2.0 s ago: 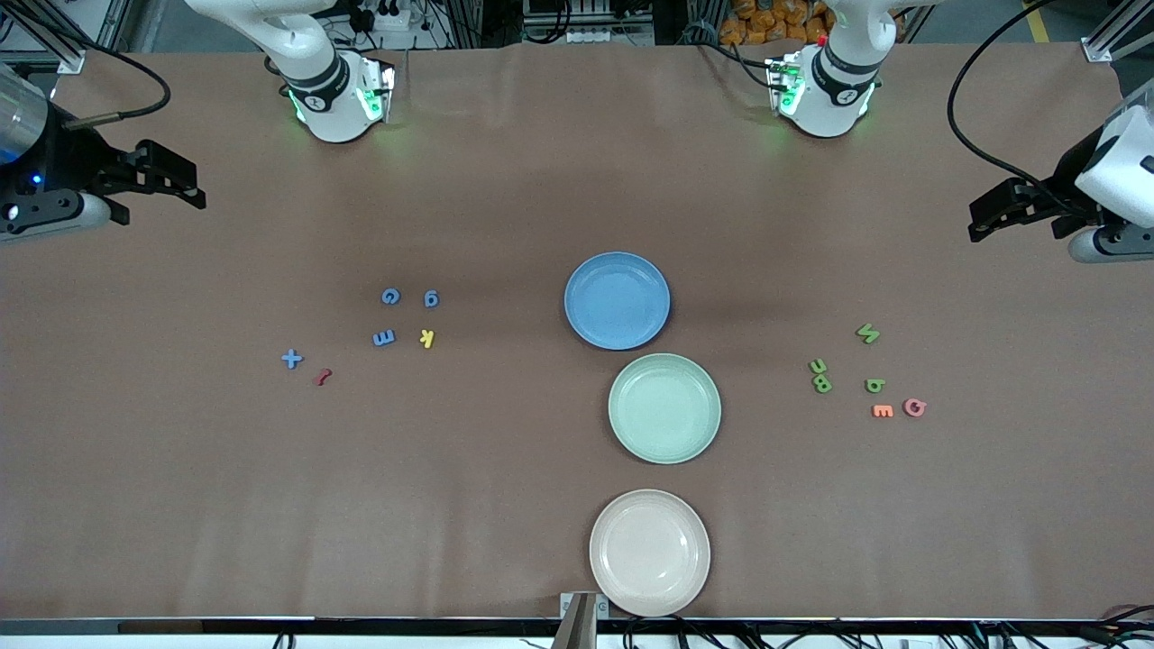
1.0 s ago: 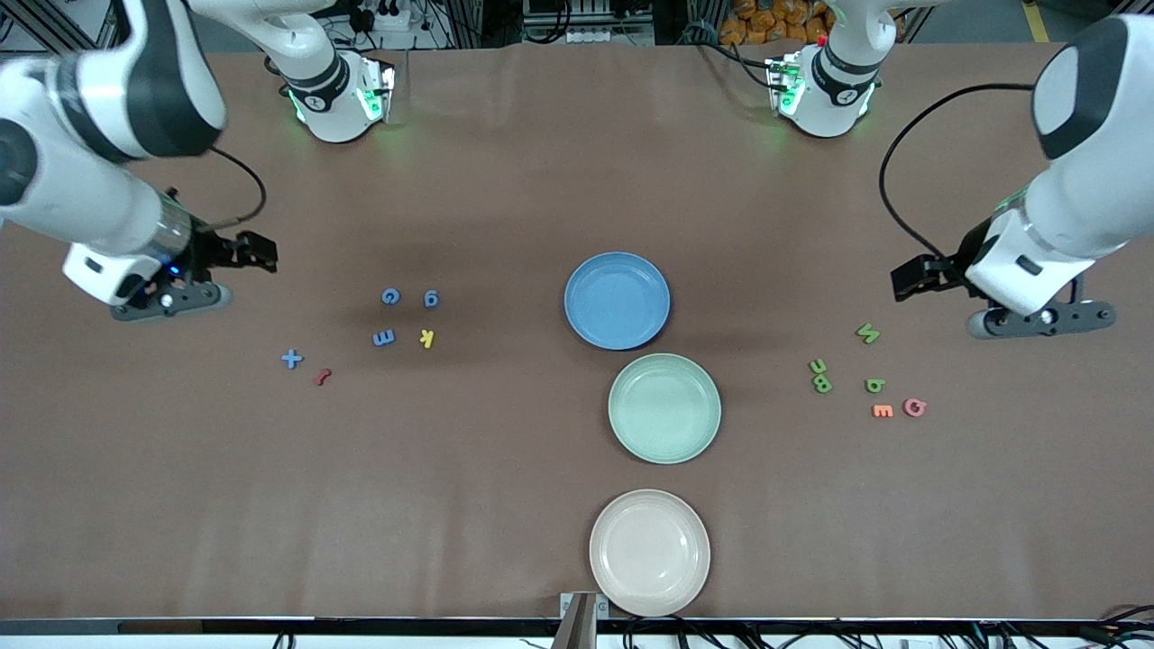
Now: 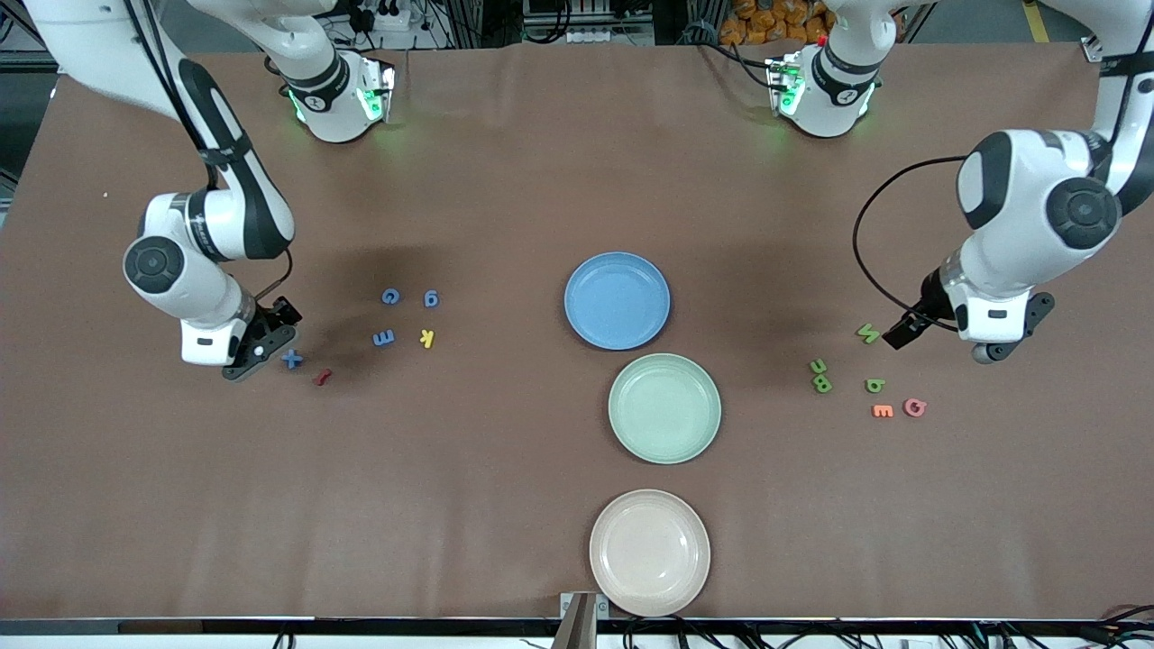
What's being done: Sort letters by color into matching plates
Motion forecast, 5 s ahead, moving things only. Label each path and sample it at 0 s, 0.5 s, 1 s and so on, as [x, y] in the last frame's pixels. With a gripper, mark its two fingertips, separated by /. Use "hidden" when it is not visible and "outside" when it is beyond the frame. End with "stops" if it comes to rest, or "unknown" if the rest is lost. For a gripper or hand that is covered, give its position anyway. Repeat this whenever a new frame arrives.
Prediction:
green lowercase letter b: [875, 384] [875, 384] [875, 384] [875, 384] [875, 384] [875, 384] [869, 391] [862, 399] [856, 408] [792, 415] [719, 422]
robot's left gripper: [890, 341]/[924, 305] [876, 374]/[888, 329] [872, 416]/[875, 369] [868, 417]/[870, 372] [872, 416]/[874, 370] [873, 418]/[873, 373] [874, 418]/[874, 373] [872, 411]/[870, 392] [860, 419]/[859, 402] [780, 428]/[781, 411] [689, 422]/[695, 401]
robot's right gripper: [259, 357]/[293, 332] [279, 360]/[304, 340] [285, 357]/[299, 346] [286, 358]/[298, 349] [304, 355]/[316, 346] [413, 325]/[427, 319] [536, 279]/[550, 276] [600, 265]/[614, 265] [587, 283]/[620, 283] [485, 298]/[537, 303] [425, 294]/[474, 293]

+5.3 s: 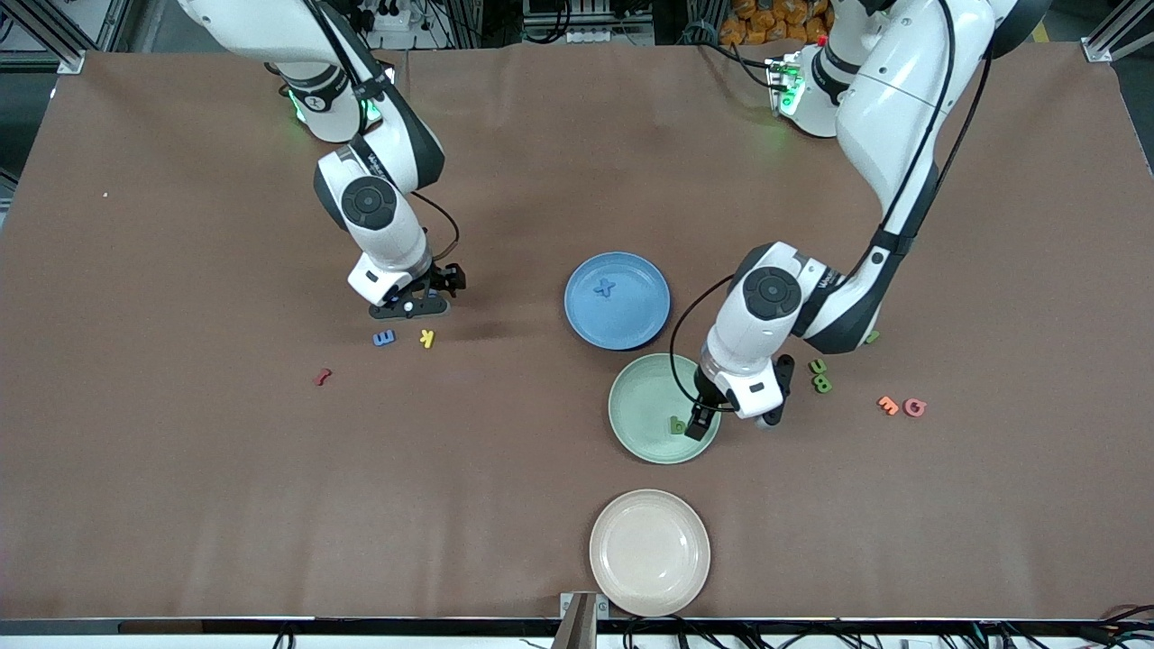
robot's left gripper: [691, 434]/[703, 397] [740, 426]/[770, 393] [784, 392]/[821, 368] [784, 372]/[822, 351] [792, 373]/[831, 353] [798, 373]/[822, 361] [807, 375]/[818, 370] [793, 402]/[803, 395] [729, 421]/[739, 414] [695, 428]/[706, 418] [709, 434]/[742, 404]
robot's right gripper: [406, 298]/[451, 293] [413, 300]/[442, 295] [420, 302]/[444, 299] [429, 304]/[442, 302] [498, 297]/[512, 298] [585, 295]/[598, 298] [608, 295]/[623, 299] [567, 309]/[603, 319] [447, 316]/[487, 318] [349, 322]/[388, 317] [349, 322]/[383, 317]

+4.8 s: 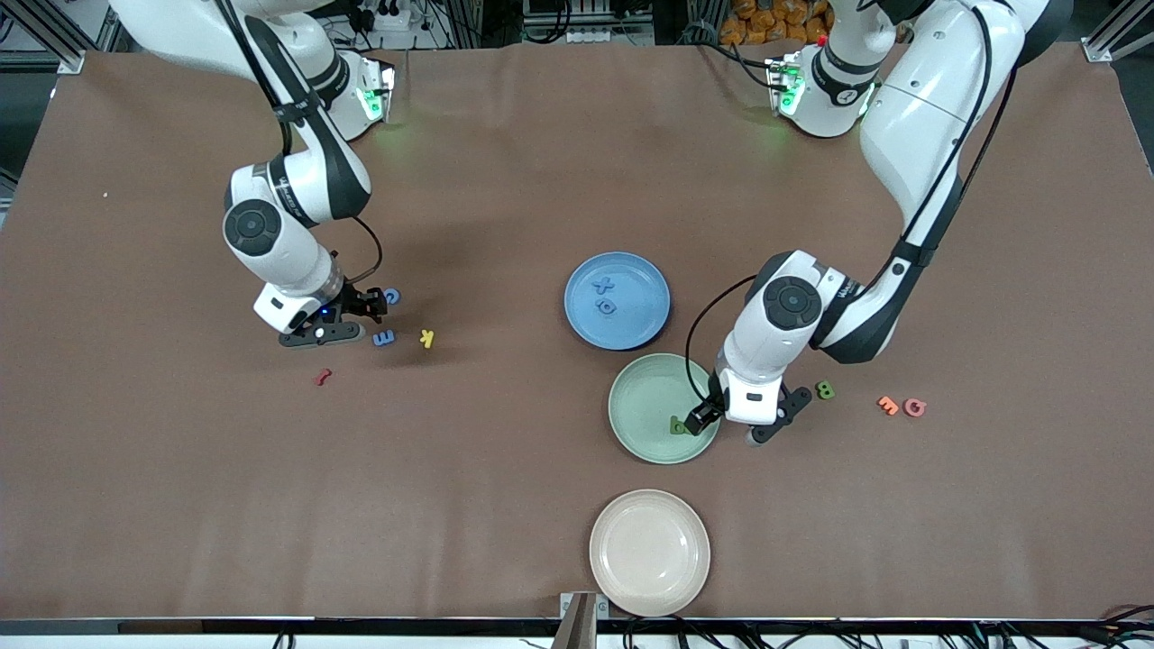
round blue letter G: [389, 296] hidden hidden hidden hidden hidden hidden hidden hidden [584, 290] [585, 289]
green capital letter B: [824, 389] hidden hidden hidden hidden [824, 389] [824, 389] hidden hidden [660, 397] [660, 397]
robot's left gripper: [696, 431]/[722, 408] [757, 439]/[791, 408] [799, 409]/[840, 389] [808, 385]/[850, 368] [804, 386]/[846, 369] [803, 392]/[845, 375] [807, 393]/[838, 382] [817, 399]/[829, 394] [774, 420]/[785, 412] [675, 400]/[687, 390] [709, 395]/[746, 366]
robot's right gripper: [342, 324]/[378, 319] [356, 314]/[388, 310] [364, 308]/[395, 306] [378, 299]/[408, 297] [379, 298]/[406, 297] [384, 299]/[400, 298] [386, 302]/[402, 302] [463, 296]/[480, 299] [575, 283]/[591, 289] [579, 281]/[613, 294] [483, 303]/[523, 311]

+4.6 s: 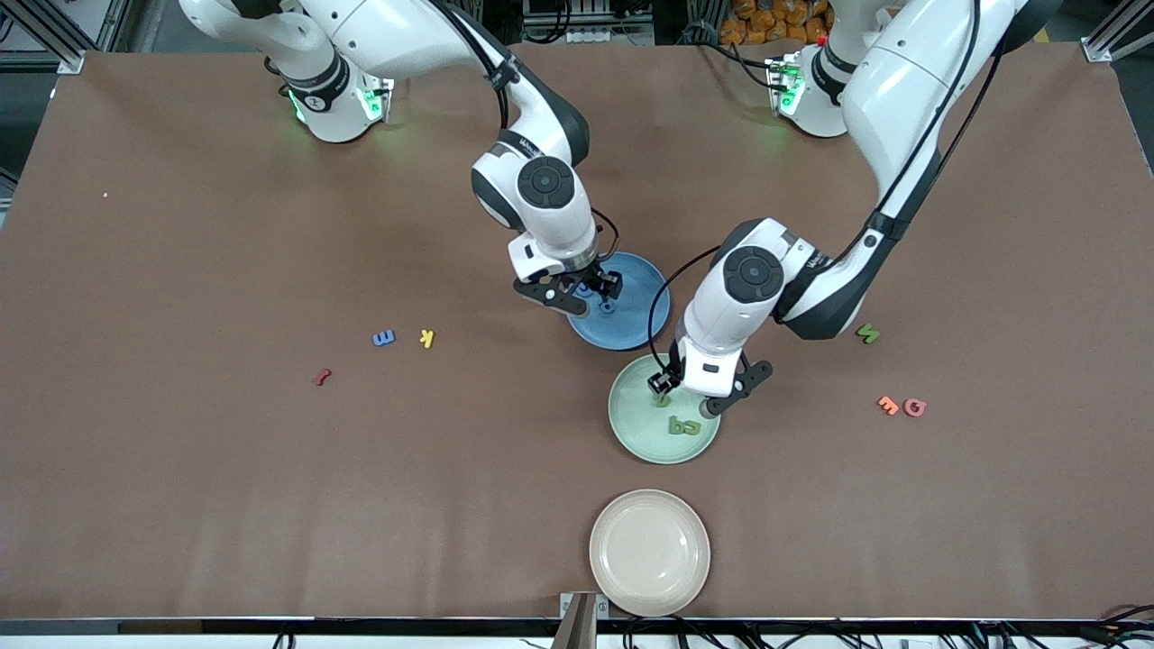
robot's left gripper: [661, 393]/[681, 379] [737, 398]/[774, 368] [804, 376]/[843, 349] [856, 344]/[892, 319] [873, 349]/[904, 321] [864, 349]/[891, 319] [861, 349]/[888, 318] [859, 348]/[886, 318] [856, 345]/[866, 331] [850, 360]/[859, 347] [769, 394]/[776, 379]
robot's right gripper: [568, 284]/[604, 297] [447, 312]/[488, 315] [372, 339]/[411, 333] [357, 348]/[392, 338] [370, 341]/[401, 330] [372, 342]/[398, 332] [377, 340]/[396, 334] [460, 319]/[481, 316] [554, 280]/[574, 281] [577, 285]/[603, 290] [541, 298]/[589, 309]

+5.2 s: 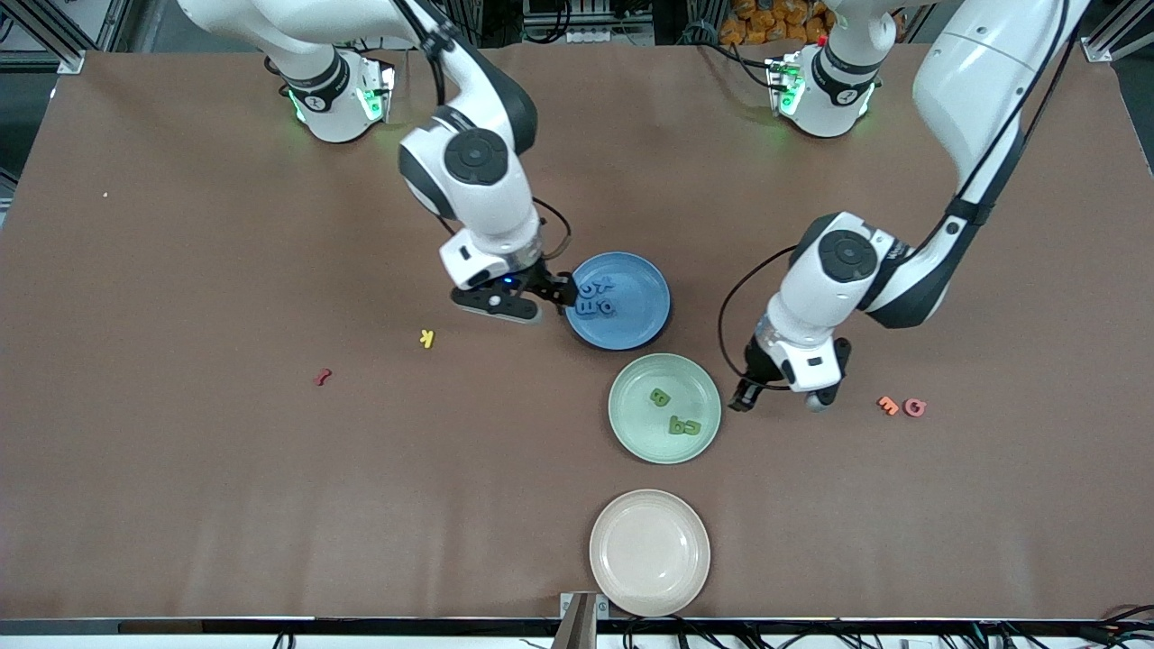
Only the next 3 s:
robot's left gripper: [733, 408]/[740, 393] [708, 416]/[721, 386] [748, 430]/[768, 389] [812, 415]/[846, 379] [834, 391]/[880, 367] [894, 353]/[948, 336] [941, 274]/[1006, 265]
robot's right gripper: [508, 299]/[559, 309] [400, 271]/[459, 278] [275, 261]/[340, 265] [193, 272]/[261, 271] [166, 249]/[235, 249] [163, 247]/[234, 246] [144, 233]/[218, 233]

